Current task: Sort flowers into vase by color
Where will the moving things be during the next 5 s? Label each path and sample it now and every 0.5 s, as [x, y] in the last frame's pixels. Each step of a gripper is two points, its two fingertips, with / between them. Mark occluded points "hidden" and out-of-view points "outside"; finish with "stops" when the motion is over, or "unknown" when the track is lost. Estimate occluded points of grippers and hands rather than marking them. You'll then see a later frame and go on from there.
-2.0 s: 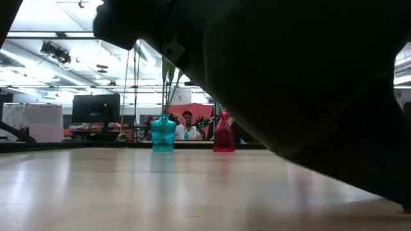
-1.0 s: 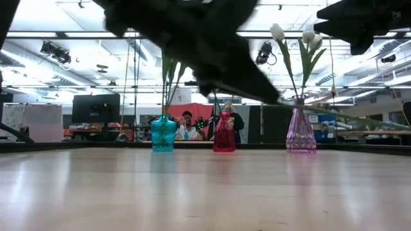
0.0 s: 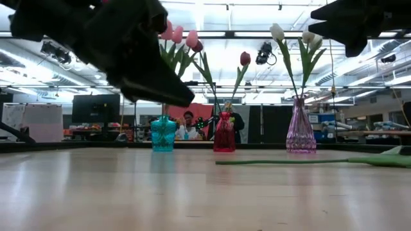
dark red tulip: [353, 160] [353, 160] [353, 160] [353, 160] [350, 160] [335, 157] [320, 154] [300, 140] [260, 84] [243, 63] [235, 49]
robot's left gripper: [190, 105]/[193, 99] [232, 97]/[241, 89] [301, 138]/[317, 141] [304, 151]/[315, 152] [320, 137]/[333, 136] [335, 156]/[348, 158] [333, 166]/[334, 167] [267, 150]/[267, 150] [232, 97]/[232, 97] [225, 74]/[225, 74] [223, 61]/[223, 61]
robot's right gripper: [310, 16]/[308, 29] [311, 12]/[308, 25] [312, 12]/[308, 25] [312, 13]/[308, 25] outside/[314, 7] outside outside outside outside outside/[281, 3] [265, 6]/[268, 18]

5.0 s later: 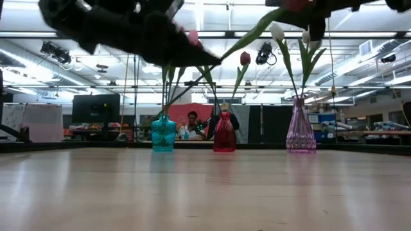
dark red tulip: [235, 49] [196, 40] [192, 38] [188, 36] [189, 28] [192, 25] [193, 21] [194, 21] [195, 16] [197, 15] [200, 20]
robot's left gripper: [223, 61]/[223, 61] [189, 51]/[189, 51] [180, 40]/[180, 40] [181, 43]/[181, 43] [187, 29]/[187, 29] [196, 24]/[196, 24] [197, 20]/[197, 20] [198, 12]/[198, 12] [200, 9]/[200, 8] [205, 1]/[204, 1] [207, 11]/[207, 11]
robot's right gripper: [265, 6]/[268, 18] [240, 14]/[245, 26] [227, 28]/[232, 41] [231, 52]/[236, 62] [203, 43]/[208, 56] [194, 48]/[200, 58] [192, 34]/[196, 43] [192, 31]/[195, 38] [191, 19]/[194, 27] [190, 18]/[192, 22] [192, 29]/[192, 29]

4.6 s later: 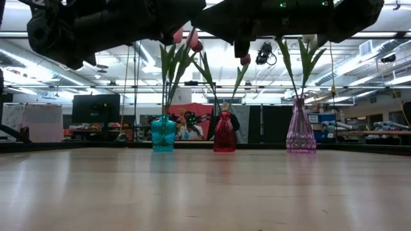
dark red tulip: [197, 15] [201, 21] [204, 26] [209, 35] [216, 40] [222, 63] [226, 80] [223, 78] stops
white tulip: [290, 74] [290, 74] [290, 74] [290, 74] [290, 74] [290, 74] [290, 74] [292, 74] [303, 71] stops
robot's left gripper: [205, 2]/[205, 2] [205, 19]/[205, 17] [182, 29]/[184, 25] [174, 46]/[175, 45] [168, 43]/[170, 42] [168, 43]/[170, 42] [168, 43]/[170, 42] [159, 48]/[162, 49] [139, 41]/[140, 40] [138, 43]/[139, 43] [138, 43]/[139, 43]
robot's right gripper: [191, 20]/[192, 23] [194, 36]/[194, 36] [204, 46]/[204, 46] [208, 50]/[208, 50] [214, 54]/[215, 54] [220, 76]/[220, 76] [221, 94]/[225, 95] [231, 79]/[240, 83] [248, 44]/[255, 51] outside/[248, 11] outside

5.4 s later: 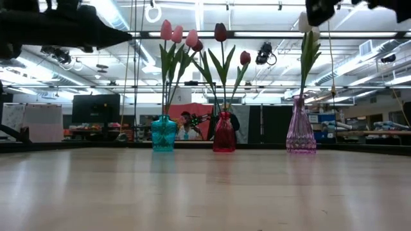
robot's left gripper: [133, 37]/[133, 37] [118, 41]/[118, 41] [106, 29]/[106, 29] [100, 29]/[100, 29] [105, 26]/[105, 26] [109, 42]/[109, 42] [108, 46]/[108, 45] stops
robot's right gripper: outside outside [347, 8]/[333, 22] [326, 43]/[322, 47] [319, 38]/[319, 39] [319, 53]/[319, 53] [313, 66]/[313, 66] stops

